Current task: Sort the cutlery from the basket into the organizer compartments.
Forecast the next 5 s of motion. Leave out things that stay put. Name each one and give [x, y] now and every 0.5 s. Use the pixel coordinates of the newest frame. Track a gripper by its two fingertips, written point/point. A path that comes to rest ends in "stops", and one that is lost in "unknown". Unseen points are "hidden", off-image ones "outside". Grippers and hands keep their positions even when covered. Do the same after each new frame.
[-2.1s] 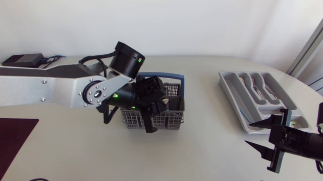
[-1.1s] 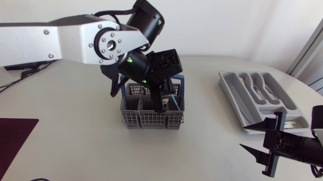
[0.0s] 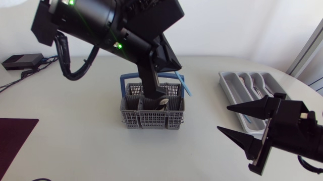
blue straw: [180, 79] [193, 98] [193, 105] [192, 109] [204, 106] [228, 103] [240, 103] [249, 103] [250, 104] [246, 109] [245, 110]
robot's left gripper: [180, 75]/[180, 75] [189, 90]/[189, 90] [189, 96]/[189, 96] [188, 95]/[188, 95] [167, 53]/[179, 60] [151, 68]/[165, 80] [154, 95]/[166, 108] [155, 103]/[166, 113] [157, 105]/[167, 115] [161, 104]/[169, 111] [163, 105]/[168, 110]
robot's right gripper: [216, 129]/[226, 108] [198, 120]/[207, 104] [189, 112]/[193, 105] [188, 109]/[188, 109] [192, 112]/[192, 111] [223, 106]/[224, 106] [245, 99]/[245, 99] [247, 100]/[248, 100] [247, 103]/[248, 103] [242, 105]/[248, 104] [240, 104]/[248, 102]

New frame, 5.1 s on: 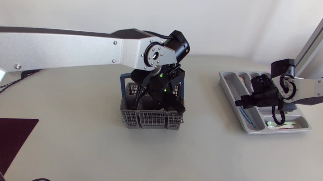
small metal spoon: hidden hidden hidden [149, 99] [159, 109] [172, 121] [185, 133] [190, 136] [193, 136] [204, 131] [228, 118]
robot's left gripper: [163, 106]/[168, 110] [163, 110]/[165, 112] [163, 110]/[163, 110] [155, 101]/[155, 101] [152, 80]/[152, 80] [166, 101]/[166, 101] [183, 142]/[183, 142] [189, 147]/[189, 148] [192, 147]/[192, 147] [191, 133]/[190, 139] [178, 78]/[185, 98]
robot's right gripper: [240, 104]/[248, 102] [239, 103]/[247, 102] [234, 95]/[245, 92] [218, 94]/[232, 87] [216, 91]/[231, 83] [219, 100]/[233, 87] [210, 136]/[217, 114] [195, 149]/[198, 127] [191, 141]/[192, 133] [190, 140]/[190, 140] [210, 126]/[210, 126]

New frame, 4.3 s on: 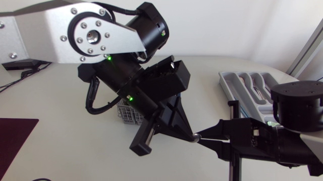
gray cutlery basket with blue handle: [149, 102] [149, 102] [149, 102] [149, 102] [149, 102] [149, 102] [149, 102] [149, 102] [152, 102] [158, 101] [160, 101]
small metal spoon: [195, 137] [219, 124] [243, 110] [261, 114] [278, 123] [281, 125] [281, 125] [282, 126] hidden hidden [282, 126]
small metal spoon: hidden hidden [156, 104] [156, 104] [156, 104] [156, 104] [156, 104] [156, 104] [159, 104] [165, 103] [167, 103]
robot's left gripper: [191, 146]/[191, 146] [192, 93]/[195, 115] [161, 76]/[171, 95] [147, 81]/[157, 98] [138, 81]/[150, 100] [130, 78]/[142, 98] [112, 80]/[125, 98] [96, 85]/[110, 100] [109, 103]/[119, 117] [120, 105]/[129, 120] [115, 93]/[126, 110]
robot's right gripper: [190, 139]/[190, 138] [195, 137]/[195, 137] [237, 113]/[237, 113] [274, 114]/[274, 114] [285, 117]/[285, 117] [284, 121]/[293, 115] [287, 116]/[303, 106] [232, 116]/[246, 103] [192, 127]/[203, 114] [189, 116]/[201, 106] [178, 105]/[191, 101]

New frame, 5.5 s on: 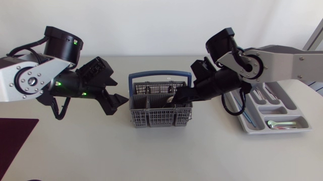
gray cutlery basket with blue handle: [160, 101] [160, 101] [162, 101] [164, 102] [167, 101] [167, 101] [167, 101] [166, 101] stops
robot's left gripper: [117, 87]/[128, 105] [120, 91]/[130, 108] [130, 101]/[138, 118] [131, 103]/[139, 123] [124, 98]/[133, 118] [119, 98]/[129, 118] [119, 100]/[129, 119] [119, 101]/[128, 121] [120, 101]/[129, 121] [120, 102]/[129, 122] [120, 108]/[128, 126]
robot's right gripper: [172, 103]/[185, 101] [168, 103]/[182, 102] [167, 101]/[181, 100] [175, 98]/[189, 98] [175, 100]/[189, 99] [169, 102]/[183, 101] [167, 98]/[181, 97] [165, 98]/[179, 97] [163, 97]/[177, 96] [161, 97]/[175, 96] [167, 97]/[181, 97]

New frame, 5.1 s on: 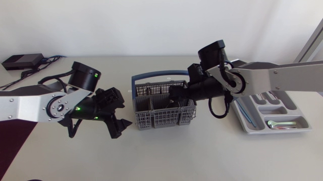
gray cutlery basket with blue handle: [164, 102] [167, 102] [170, 102] [172, 103] [174, 103] stops
small metal spoon: [169, 104] [172, 104] [175, 104] [174, 104] [174, 104] [175, 103] [176, 102] [176, 101] [182, 92] [214, 95] [251, 101]
robot's left gripper: [123, 110]/[131, 128] [139, 113]/[145, 133] [143, 116]/[150, 136] [144, 116]/[150, 136] [146, 116]/[152, 137] [147, 118]/[153, 139] [147, 118]/[153, 139] [147, 118]/[153, 139] [145, 117]/[151, 138] [143, 112]/[150, 135] [134, 107]/[141, 130]
robot's right gripper: [169, 98]/[183, 97] [171, 99]/[185, 99] [170, 99]/[184, 99] [170, 97]/[184, 97] [165, 97]/[179, 97] [172, 93]/[181, 94] [173, 95]/[179, 96] [176, 95]/[177, 95] [180, 89]/[180, 89] [201, 75]/[201, 75] [261, 82]/[261, 82]

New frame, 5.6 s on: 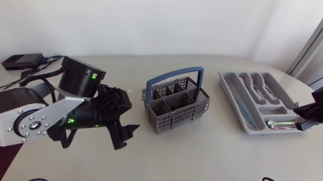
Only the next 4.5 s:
gray cutlery basket with blue handle: [176, 102] [176, 102] [176, 102] [176, 102] [176, 102] [172, 101] [165, 97] [161, 94] stops
small metal spoon: [296, 109] [291, 114] [285, 120] [282, 125] stops
robot's left gripper: [131, 108]/[138, 131] [129, 110]/[136, 133] [128, 109]/[136, 132] [128, 114]/[136, 135] [138, 117]/[146, 132] [141, 113]/[144, 117] [133, 103]/[136, 105] [132, 97]/[134, 100] [130, 96]/[132, 99] [113, 93]/[117, 96]
robot's right gripper: [293, 111]/[293, 111] [289, 118]/[289, 118] [282, 129]/[287, 125] [266, 107]/[278, 100] [222, 99]/[227, 97] [204, 102]/[205, 102] [194, 106]/[195, 106] [191, 102]/[191, 102] [191, 102]/[191, 102] [214, 96]/[218, 95]

